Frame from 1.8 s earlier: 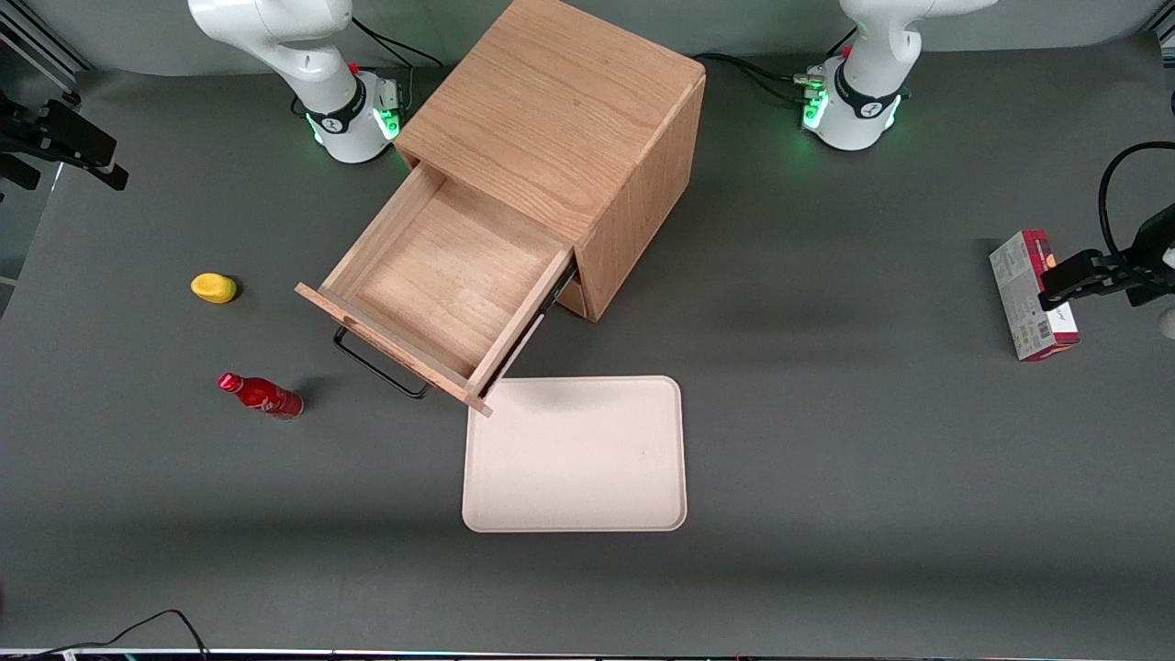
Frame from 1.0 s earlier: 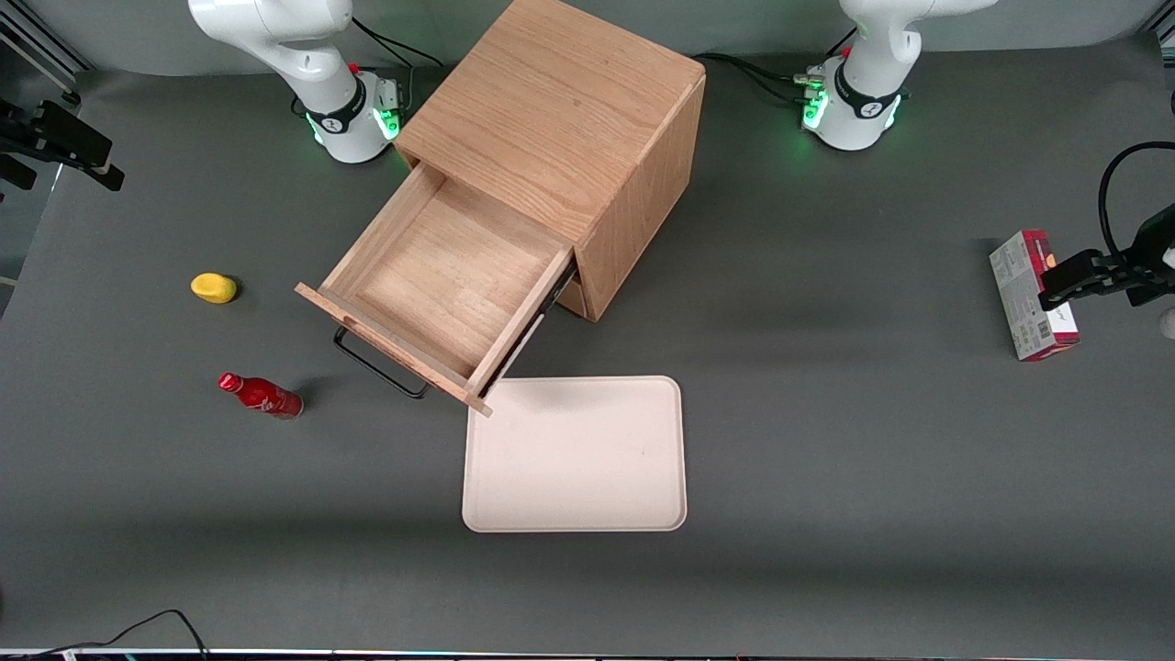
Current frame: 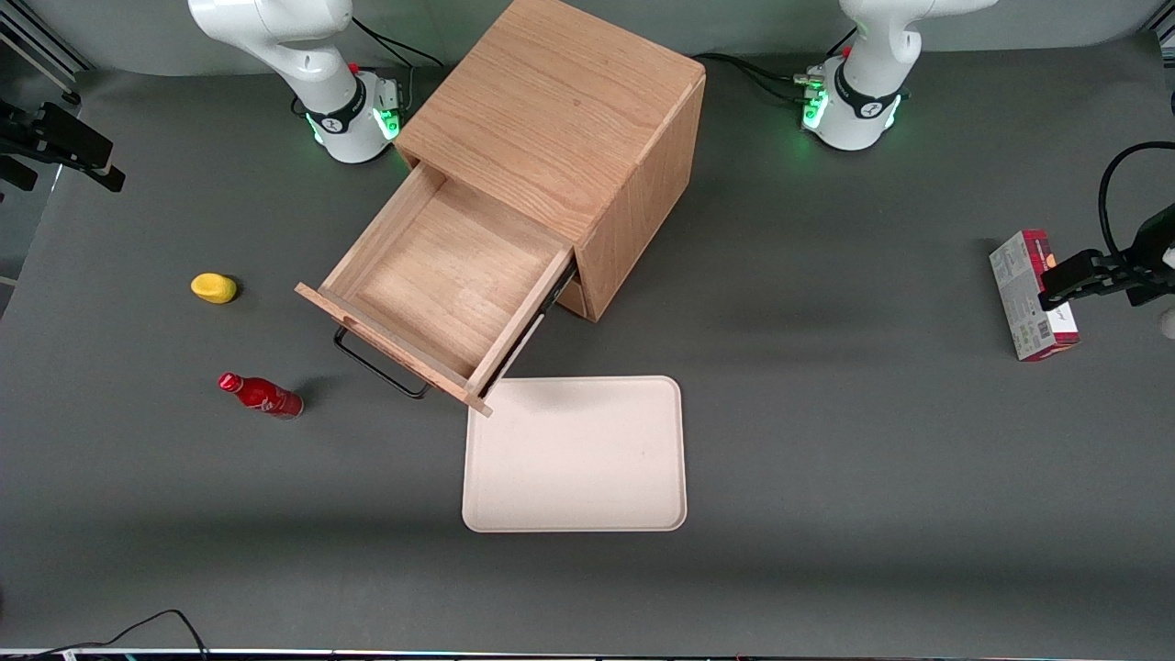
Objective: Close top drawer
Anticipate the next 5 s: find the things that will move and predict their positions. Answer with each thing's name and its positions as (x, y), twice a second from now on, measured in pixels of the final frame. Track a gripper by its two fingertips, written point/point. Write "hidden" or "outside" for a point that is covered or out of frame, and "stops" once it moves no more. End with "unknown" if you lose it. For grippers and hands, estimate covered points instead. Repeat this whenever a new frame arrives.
gripper: (39, 185)/(120, 186) (44, 187)/(124, 187) (106, 245)/(191, 236) (149, 260)/(230, 252) (148, 268)/(230, 229) (129, 280)/(193, 212) (137, 283)/(195, 212) (224, 346)/(255, 284) (223, 340)/(254, 277) (245, 361)/(284, 307) (286, 404)/(326, 358)

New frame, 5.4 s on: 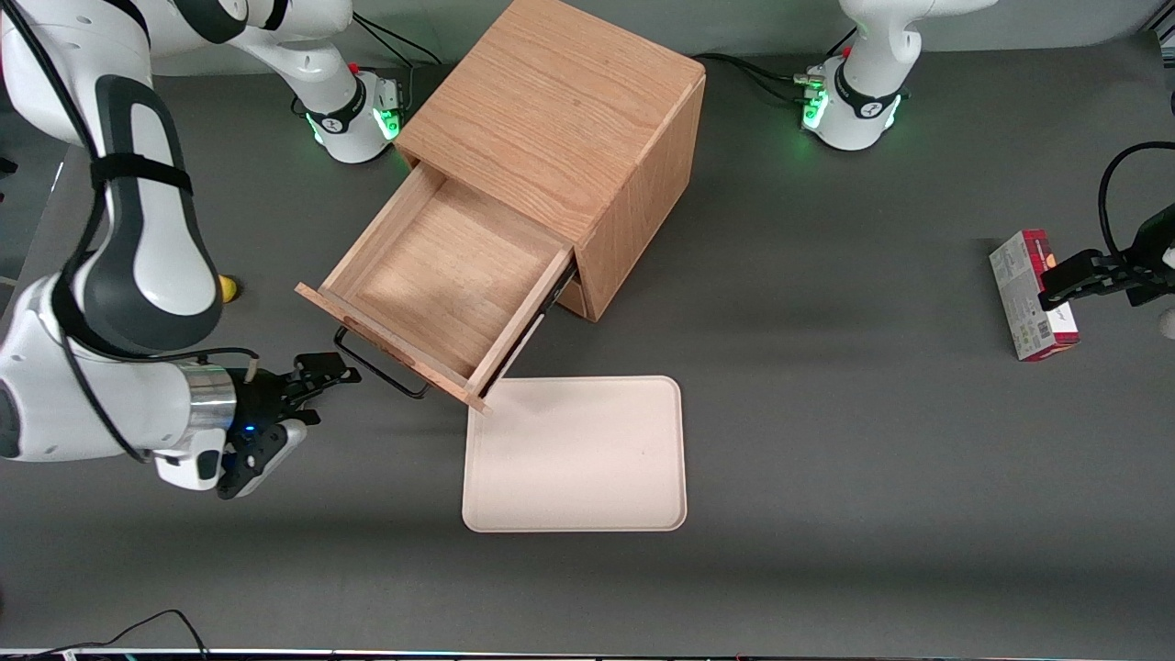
wooden top drawer: (448, 279) (448, 279) (448, 279) (452, 273) (463, 258) (483, 233) (492, 220) (501, 208) (510, 196) (519, 184) (528, 172)
gripper: (320, 415)/(358, 376) (338, 400)/(375, 363) (344, 394)/(381, 359) (348, 393)/(386, 360) (361, 370)/(398, 336) (383, 335)/(422, 302) (384, 324)/(423, 290) (396, 308)/(435, 275) (414, 289)/(453, 257) (435, 270)/(475, 239) (450, 255)/(492, 226)

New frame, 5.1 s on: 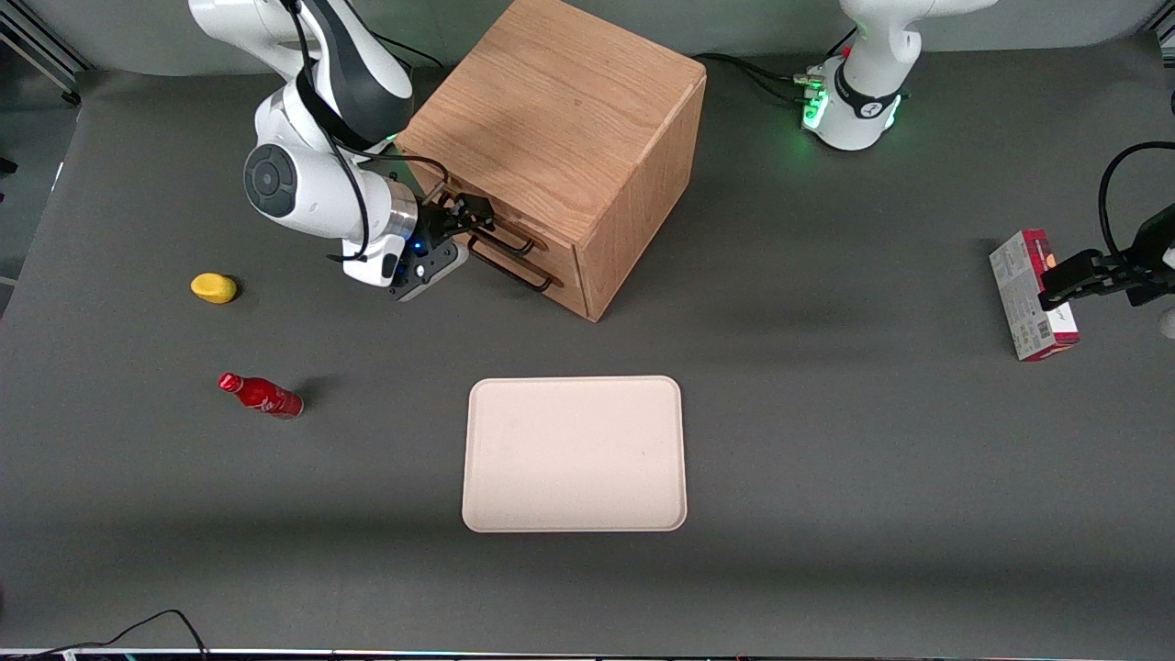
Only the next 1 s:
gripper: (450, 255)/(492, 226) (446, 258)/(490, 225) (339, 255)/(395, 219)

